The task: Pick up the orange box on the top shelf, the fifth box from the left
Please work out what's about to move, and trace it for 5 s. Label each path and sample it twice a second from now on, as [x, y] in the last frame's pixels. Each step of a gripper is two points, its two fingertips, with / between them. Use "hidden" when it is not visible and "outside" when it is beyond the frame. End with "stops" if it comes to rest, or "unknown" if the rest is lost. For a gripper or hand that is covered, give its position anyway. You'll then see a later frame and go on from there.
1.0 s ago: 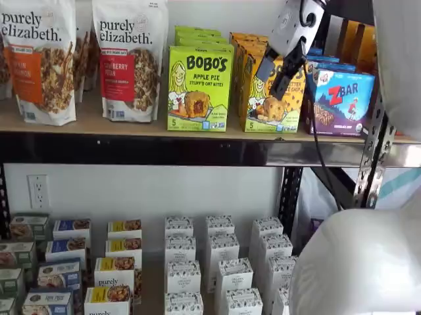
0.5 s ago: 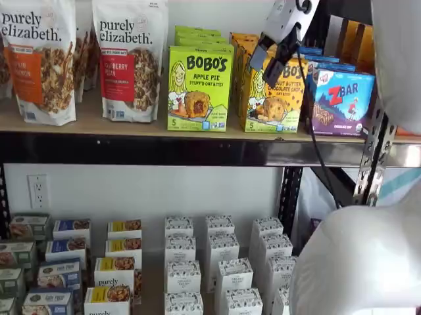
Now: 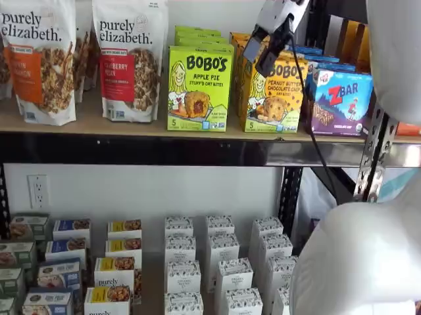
robot gripper: [248, 59]/[262, 74] [246, 51]/[259, 66] [252, 45]/[262, 62] [256, 46]/[266, 64] [258, 50]/[267, 68] [261, 54]/[270, 75] [264, 56]/[273, 80] [266, 58]/[274, 82] [266, 59]/[273, 82] stops

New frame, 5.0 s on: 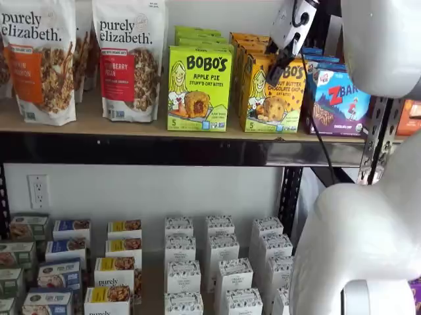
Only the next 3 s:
orange Bobo's peanut butter chocolate chip box: [273, 93] [273, 93] [273, 93] [275, 92] [277, 91] [281, 88] [289, 90]
robot gripper: [266, 62]/[272, 83] [267, 64]/[270, 84] [268, 66]/[270, 84] [270, 64]/[273, 82] [272, 61]/[275, 79] [277, 56]/[281, 74] [285, 56]/[290, 75]

